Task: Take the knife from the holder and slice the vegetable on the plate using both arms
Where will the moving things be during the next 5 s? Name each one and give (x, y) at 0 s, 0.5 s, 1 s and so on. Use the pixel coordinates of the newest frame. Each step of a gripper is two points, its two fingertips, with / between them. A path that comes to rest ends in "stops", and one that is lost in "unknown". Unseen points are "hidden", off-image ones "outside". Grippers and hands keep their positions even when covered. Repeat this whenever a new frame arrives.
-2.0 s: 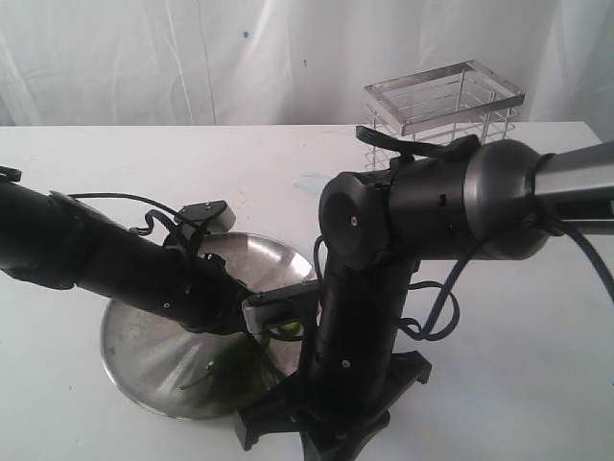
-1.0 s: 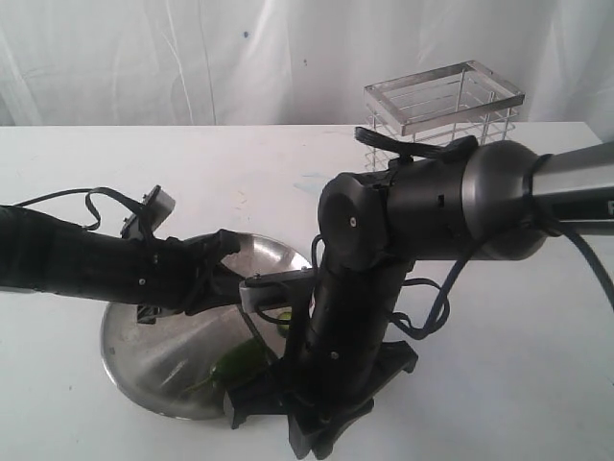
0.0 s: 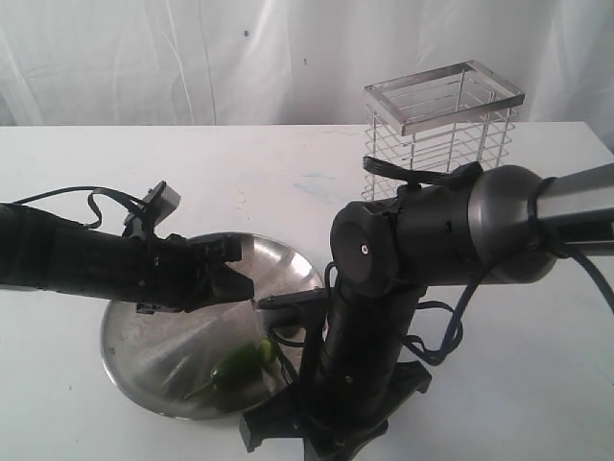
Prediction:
knife: (290, 375) (286, 374) (282, 373) (278, 373) (278, 375) (278, 378) (277, 379) (275, 379) (275, 379) (272, 380) (272, 384)
robot's left gripper: (247, 290)/(249, 288) (256, 257)/(258, 255) (256, 256)/(259, 254) (259, 255)/(262, 254) (260, 255)/(262, 254) (258, 256)/(261, 254) (255, 256)/(257, 254) (254, 258)/(257, 256) (241, 286)/(243, 285) (203, 311)/(206, 310) (239, 287)/(241, 286)

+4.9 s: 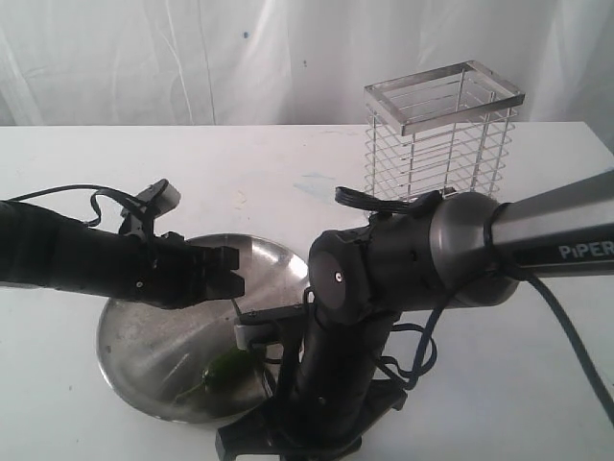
round steel plate: (209, 328) (209, 328) (209, 331) (206, 354) (205, 363) stops
green cucumber: (232, 367) (232, 367) (232, 372) (242, 394) (246, 403) (246, 404) (245, 394) (243, 339) (227, 326) (217, 346) (220, 347)
knife: (272, 384) (271, 385) (271, 389) (285, 406) (291, 413) (291, 413) (291, 413) (296, 411) (289, 394) (276, 358) (268, 345)
robot's left gripper: (238, 287)/(240, 286) (241, 288)/(243, 287) (259, 328)/(262, 327) (249, 314)/(252, 313) (233, 306)/(235, 308) (230, 387)/(250, 443) (223, 386)/(244, 440) (228, 336)/(243, 365) (186, 292)/(198, 321) (208, 336)/(214, 366) (195, 271)/(214, 313)
robot's right gripper: outside outside outside outside outside outside outside outside outside outside (287, 457)/(307, 449)

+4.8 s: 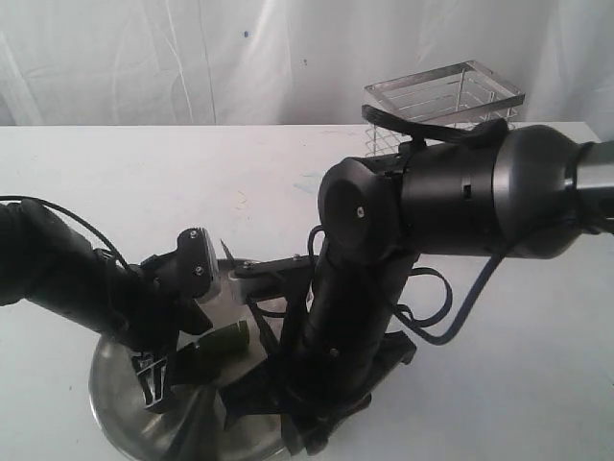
knife: (269, 338) (267, 356) (266, 366) (261, 369) (260, 374) (264, 375) (258, 372) (256, 371) (261, 370) (265, 368) (263, 364)
robot's left gripper: (202, 325)/(217, 372) (195, 255)/(197, 257) (234, 272)/(237, 274) (240, 280)/(242, 282) (236, 271)/(238, 272) (234, 280)/(237, 281) (237, 289)/(239, 290) (237, 309)/(239, 311) (236, 311)/(239, 312) (249, 295)/(251, 296) (244, 310)/(246, 310)
robot's right gripper: (289, 456)/(309, 447) outside/(301, 455) outside outside outside outside outside outside outside outside outside

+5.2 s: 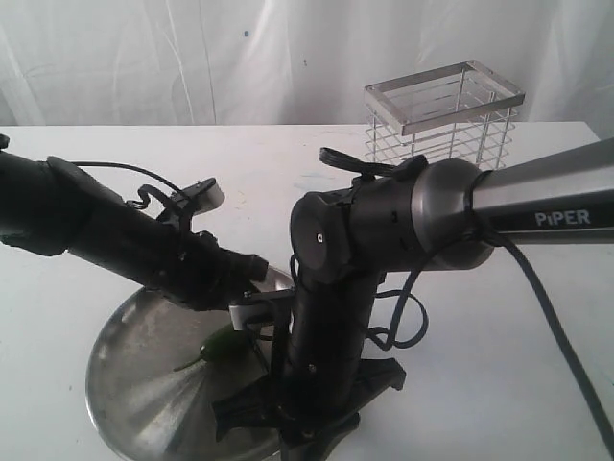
green cucumber: (225, 344) (225, 342) (225, 342) (227, 347) (224, 351) (222, 352) (238, 352) (240, 351) (241, 350) (242, 350) (243, 372)
knife: (263, 362) (259, 355) (259, 355) (261, 362) (265, 377) (265, 377) (279, 381) (279, 381) (281, 381) (282, 381) (292, 407)
robot's left gripper: (258, 301)/(261, 300) (246, 306)/(249, 304) (232, 289)/(234, 288) (255, 306)/(257, 306) (243, 322)/(246, 322) (241, 316)/(244, 315) (235, 284)/(237, 283) (251, 311)/(253, 311) (255, 308)/(257, 308) (258, 297)/(260, 296) (262, 329)/(264, 329)

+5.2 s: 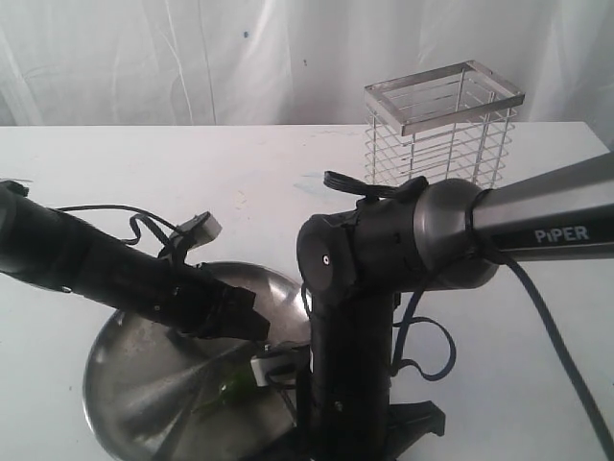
round steel plate: (201, 366) (201, 366) (201, 366) (200, 356) (200, 345) (200, 337) stops
green cucumber: (244, 381) (245, 381) (242, 381) (239, 368) (237, 355) (237, 344) (247, 343) (237, 242) (203, 268) (200, 318) (200, 318)
knife: (296, 418) (293, 415) (289, 415) (284, 398) (280, 381) (282, 360) (309, 327) (309, 323) (301, 313) (297, 307) (278, 306)
cucumber slice: hidden hidden (286, 349) (282, 334) (278, 319) (274, 307) stops
robot's left gripper: (262, 335)/(264, 334) (252, 268)/(254, 268) (214, 328)/(219, 331) (229, 377)/(242, 427) (238, 370)/(245, 386) (229, 303)/(245, 332) (236, 305)/(253, 352) (223, 222)/(243, 246) (198, 274)/(213, 295) (189, 298)/(215, 333) (172, 210)/(177, 214)
robot's right gripper: outside outside outside outside outside outside (346, 451)/(365, 442) (352, 443)/(369, 434) (336, 433)/(353, 424) (330, 425)/(347, 416) (301, 401)/(318, 394)

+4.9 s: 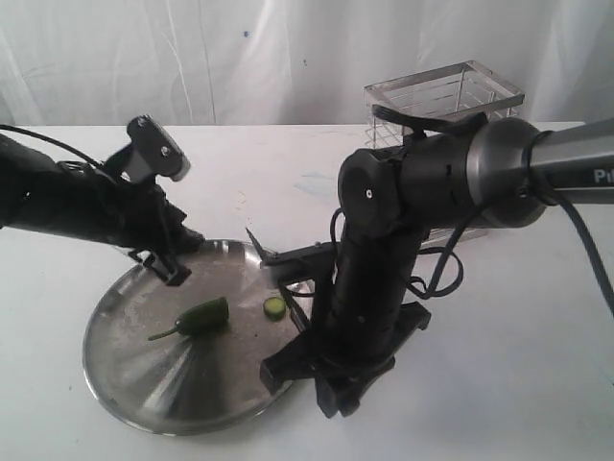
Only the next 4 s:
knife: (293, 304) (234, 313) (237, 328) (232, 320) (226, 311) (226, 308) stops
robot's left gripper: (173, 217)/(197, 238) (178, 226)/(181, 227) (218, 248)/(221, 249) (219, 260)/(221, 260) (219, 262)/(221, 262) (218, 229)/(221, 229) (222, 238)/(224, 238) (221, 246)/(223, 247) (217, 244)/(219, 245)
robot's right gripper: (323, 418)/(340, 409) (258, 434)/(276, 428) (254, 445)/(274, 440) (249, 426)/(268, 420) (242, 378)/(262, 373) (246, 382)/(265, 373) (255, 385)/(274, 376) (248, 385)/(267, 377) (248, 386)/(267, 378)

